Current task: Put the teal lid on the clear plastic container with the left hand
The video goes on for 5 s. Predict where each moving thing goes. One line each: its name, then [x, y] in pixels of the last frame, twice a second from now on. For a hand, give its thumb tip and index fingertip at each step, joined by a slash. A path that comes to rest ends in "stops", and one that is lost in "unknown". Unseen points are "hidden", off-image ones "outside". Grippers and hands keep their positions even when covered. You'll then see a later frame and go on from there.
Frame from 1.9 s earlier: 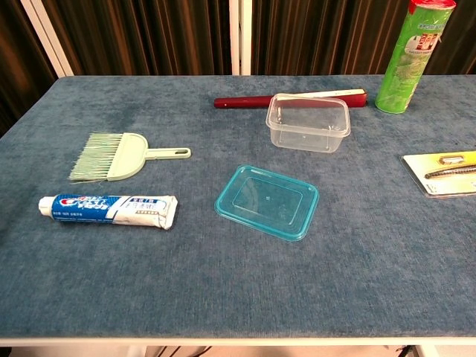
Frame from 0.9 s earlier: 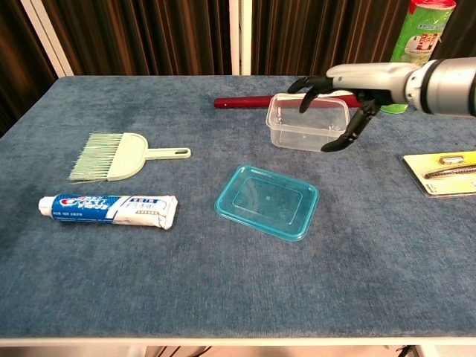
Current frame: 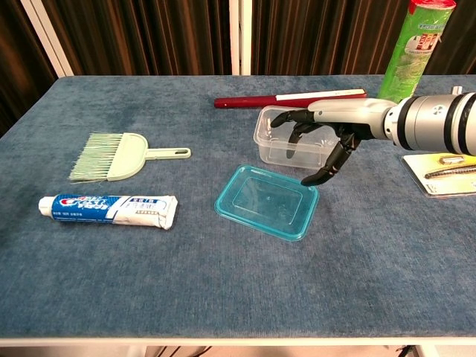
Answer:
teal plastic lid: [267, 202] [267, 202] [267, 202] [267, 202] [267, 202] [267, 202] [267, 202] [266, 204] [262, 175] [257, 138] [289, 122]
left robot hand: outside outside [141, 230]/[220, 167] [186, 232]/[262, 173] [221, 227]/[283, 169] [229, 223]/[281, 166] [232, 226]/[281, 170] [234, 228]/[281, 175] [227, 200]/[277, 146] [219, 164]/[273, 107] [256, 142]/[304, 95]
right robot hand: [303, 183]/[271, 125] [312, 159]/[282, 93] outside outside outside outside outside outside outside outside outside

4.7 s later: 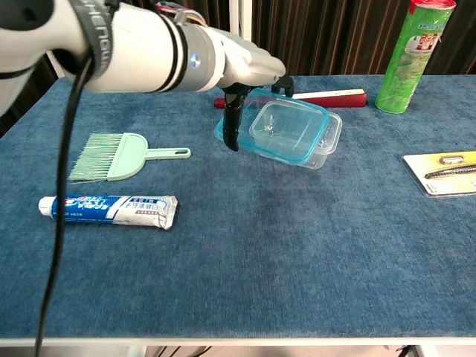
teal plastic lid: [272, 125] [300, 120] [300, 125] [300, 124] [300, 123] [299, 124] [299, 125] stops
left robot hand: [236, 150]/[289, 96] [269, 138]/[313, 95] [271, 142]/[312, 103] [273, 141]/[312, 102] [272, 140]/[311, 102] [270, 142]/[309, 104] [271, 143]/[309, 104] [270, 148]/[307, 106] [269, 148]/[307, 105] [270, 142]/[309, 102] [246, 157]/[291, 114]

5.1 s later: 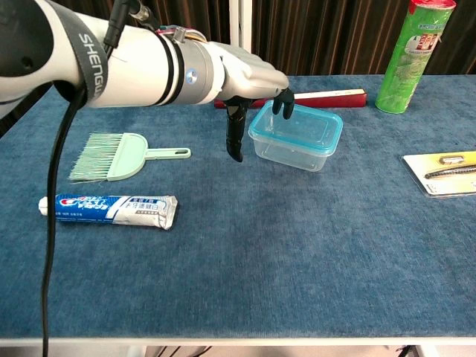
left robot hand: [240, 161]/[286, 118] [226, 173]/[271, 132] [228, 177]/[271, 135] [259, 167]/[306, 123] [284, 181]/[331, 140] [283, 183]/[329, 142] [290, 166]/[334, 125] [295, 159]/[335, 118] [293, 162]/[332, 120] [294, 155]/[332, 112] [184, 77]/[216, 13]

